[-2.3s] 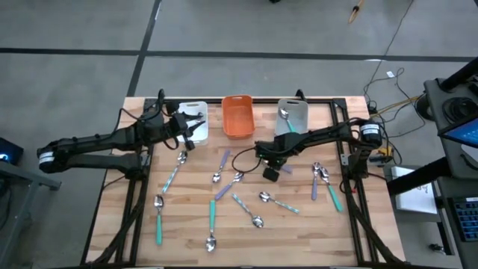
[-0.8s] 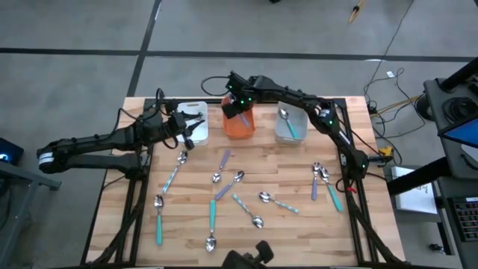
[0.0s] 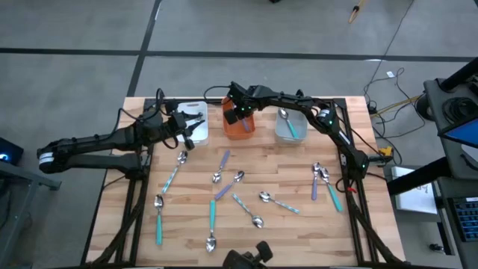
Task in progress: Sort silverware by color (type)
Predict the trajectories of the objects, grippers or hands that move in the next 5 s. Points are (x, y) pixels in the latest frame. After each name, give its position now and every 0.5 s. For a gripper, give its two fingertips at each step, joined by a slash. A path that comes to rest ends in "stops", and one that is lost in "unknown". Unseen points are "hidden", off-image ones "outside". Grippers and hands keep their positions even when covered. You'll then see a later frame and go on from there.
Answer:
robot's left gripper: (203, 116)/(204, 119) (203, 116)/(204, 119) (203, 116)/(204, 119) (203, 116)/(204, 120) (201, 133)/(202, 136) (206, 153)/(207, 156) (217, 163)/(218, 166) (224, 163)/(225, 166) stops
robot's right gripper: (239, 115)/(239, 114) (237, 114)/(240, 113) (231, 110)/(236, 107) (241, 119)/(243, 115) (251, 147)/(253, 143) (263, 152)/(264, 148) (259, 149)/(260, 145) stops

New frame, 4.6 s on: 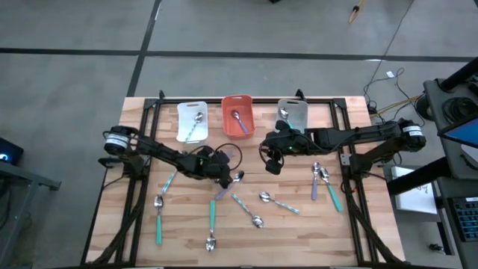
purple-handled spoon: (223, 167) (225, 170) (227, 173) (238, 167) (238, 166) (238, 165) (239, 158) (241, 146) (244, 138) (245, 138) (243, 144)
robot's left gripper: (222, 162)/(226, 166) (224, 164)/(224, 165) (231, 167)/(231, 168) (239, 163)/(239, 163) (240, 162)/(240, 163) (239, 161)/(238, 163) (237, 151)/(236, 156) (227, 143)/(228, 149) (215, 137)/(217, 143) (229, 138)/(231, 144) (241, 137)/(245, 147)
robot's right gripper: (259, 149)/(260, 146) (259, 149)/(260, 146) (257, 156)/(258, 152) (253, 164)/(255, 156) (243, 169)/(244, 161) (240, 166)/(240, 165) (242, 161)/(242, 160) (246, 151)/(246, 150) (243, 142)/(243, 141) (241, 140)/(242, 139) (240, 146)/(240, 145)

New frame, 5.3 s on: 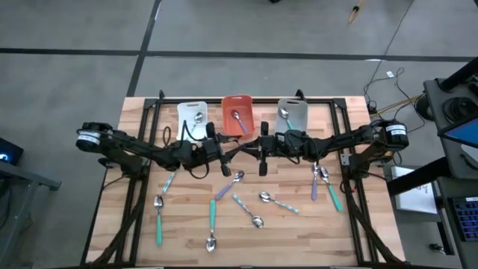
purple-handled spoon: (243, 146) (240, 141) (236, 134) (233, 131) (234, 123) (238, 109) (236, 102) (237, 114) (238, 119) (238, 120) (234, 121)
robot's left gripper: (242, 137)/(244, 144) (240, 134)/(240, 134) (236, 127)/(236, 127) (235, 123)/(235, 123) (231, 121)/(233, 122) (216, 112)/(222, 121) (197, 106)/(205, 114) (192, 105)/(199, 112) stops
robot's right gripper: (239, 147)/(239, 146) (240, 143)/(241, 138) (239, 137)/(242, 129) (234, 132)/(236, 127) (234, 131)/(234, 130) (236, 118)/(236, 118) (238, 110)/(238, 110) (239, 123)/(239, 123) stops

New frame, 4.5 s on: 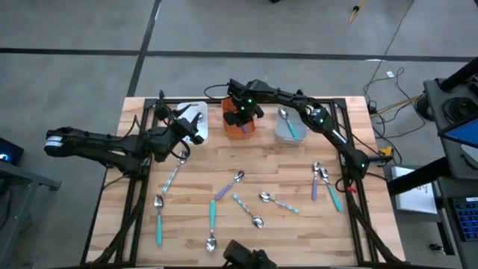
spoon with light blue patterned handle: (174, 172) (174, 172) (174, 172) (174, 172) (174, 172) (174, 172) (175, 173) (180, 174) (192, 167) (193, 133) (193, 120)
robot's left gripper: (191, 104)/(199, 111) (191, 104)/(199, 111) (193, 108)/(201, 115) (205, 139)/(209, 146) (179, 162)/(184, 167) (174, 164)/(179, 168) (178, 166)/(179, 168) (184, 167)/(185, 168) (199, 159)/(199, 159) (199, 125)/(199, 125) (197, 113)/(197, 113)
robot's right gripper: (237, 126)/(239, 126) (236, 125)/(240, 124) (235, 117)/(237, 114) (236, 125)/(237, 121) (246, 130)/(247, 126) (251, 130)/(252, 126) (251, 131)/(251, 127) (252, 133)/(253, 129) (256, 138)/(256, 134) (263, 141)/(264, 137) (269, 141)/(269, 137)

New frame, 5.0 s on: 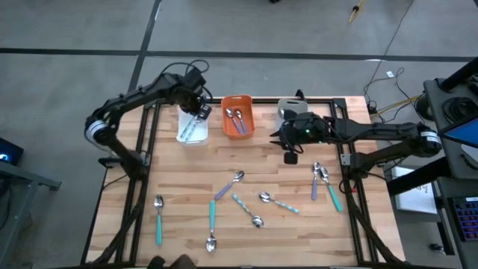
robot's left gripper: (197, 113)/(197, 113) (195, 120)/(195, 120) (196, 119)/(196, 119) (196, 120)/(197, 120) (195, 118)/(198, 120) (196, 109)/(199, 112) (203, 118)/(206, 121) (206, 114)/(208, 118) (202, 114)/(204, 119) stops
robot's right gripper: (269, 141)/(269, 137) (269, 140)/(269, 136) (267, 138)/(267, 134) (267, 138)/(267, 134) (267, 138)/(267, 134) (267, 139)/(267, 134) (268, 140)/(269, 137) (264, 138)/(266, 135) (273, 147)/(276, 145) (275, 166)/(277, 164) (278, 199)/(280, 196)

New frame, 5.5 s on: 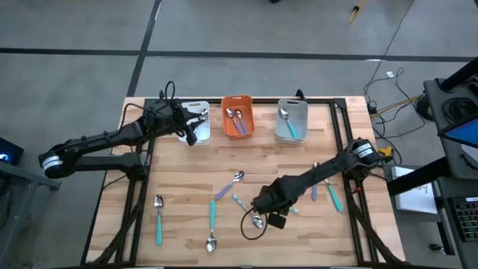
teal-handled spoon: (331, 189) (331, 189) (331, 189) (331, 189) (331, 189) (330, 189) (329, 188) (326, 179) (294, 151) (294, 137) (294, 122)
robot's right gripper: (281, 209)/(283, 205) (294, 197)/(296, 193) (322, 189)/(326, 187) (326, 191)/(333, 188) (328, 193)/(334, 189) (327, 193)/(330, 191) (330, 189)/(331, 189) (324, 179)/(325, 179) (291, 150)/(292, 150) (281, 121)/(282, 120) (291, 115)/(292, 114)

